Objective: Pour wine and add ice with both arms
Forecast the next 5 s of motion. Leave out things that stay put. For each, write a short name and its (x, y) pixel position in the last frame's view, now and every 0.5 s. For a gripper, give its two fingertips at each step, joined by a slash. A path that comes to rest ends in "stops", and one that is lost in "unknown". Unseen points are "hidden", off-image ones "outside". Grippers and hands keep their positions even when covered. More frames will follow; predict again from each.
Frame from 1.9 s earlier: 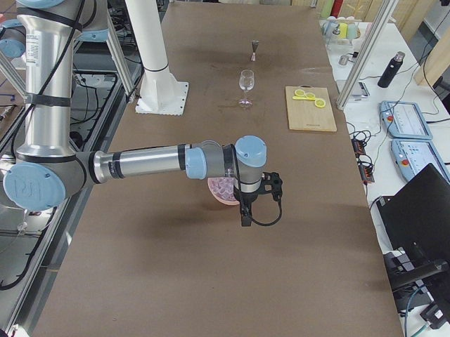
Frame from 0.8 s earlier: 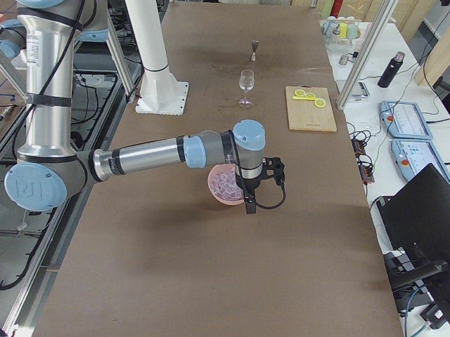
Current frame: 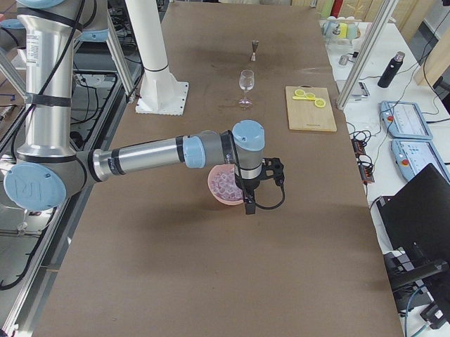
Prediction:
robot's left gripper: outside outside outside outside outside (257, 9)/(253, 12) (253, 20)/(249, 25) (250, 25)/(247, 33) (249, 32)/(246, 39) (250, 37)/(248, 43) (251, 36)/(250, 42)

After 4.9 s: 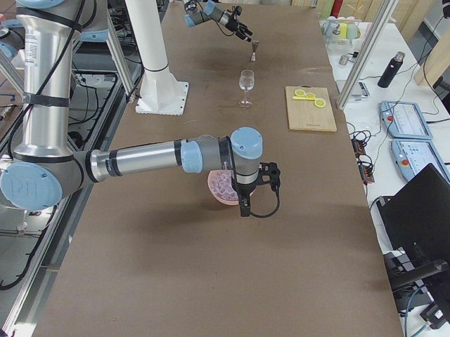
robot's left gripper: (251, 36)/(250, 42) (251, 40)/(250, 46) (251, 44)/(250, 51) (251, 48)/(250, 55) (252, 52)/(251, 59) (252, 51)/(251, 58) (253, 51)/(251, 58) (254, 51)/(252, 57) (255, 51)/(254, 56) stops

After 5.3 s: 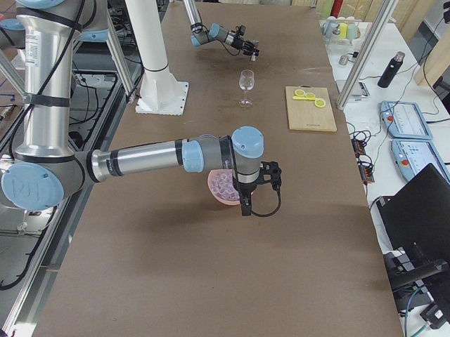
steel jigger: (255, 50) (255, 50) (255, 50) (255, 51) (255, 53) (255, 56) (253, 58) (251, 58) (249, 57) stops
robot's left gripper: (258, 53)/(257, 56) (258, 54)/(257, 56) (258, 54)/(257, 55) (258, 55)/(258, 57) (259, 57)/(258, 59) (259, 61)/(258, 63) (258, 63)/(256, 65) (253, 66)/(251, 68) (247, 67)/(244, 69) stops

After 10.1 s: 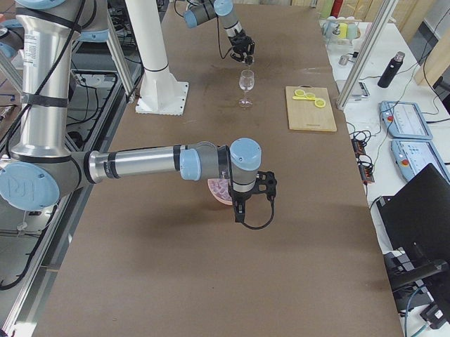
steel jigger: (250, 56) (250, 55) (250, 54) (250, 54) (250, 54) (249, 54) (249, 54) (248, 53) (247, 51) (252, 46) (261, 37)
robot's left gripper: (249, 64)/(246, 66) (249, 63)/(246, 65) (249, 61)/(246, 63) (250, 60)/(247, 62) (249, 60)/(246, 62) (249, 59)/(246, 61) (249, 58)/(246, 60) (249, 58)/(246, 60) (250, 59)/(246, 61) (251, 55)/(248, 57) (261, 46)/(258, 49)

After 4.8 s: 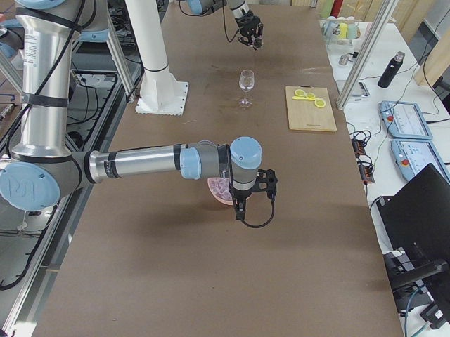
steel jigger: (257, 41) (268, 31) (269, 27) (267, 27) (264, 28) (258, 35) (254, 42) (252, 46) (251, 48) stops
robot's left gripper: (257, 49)/(254, 52) (267, 41)/(264, 43) (269, 34)/(267, 36) (267, 37)/(265, 38) (266, 36)/(265, 36) (261, 43)/(260, 44) (256, 51)/(255, 52) (256, 52)/(254, 54) (255, 54)/(253, 56) stops

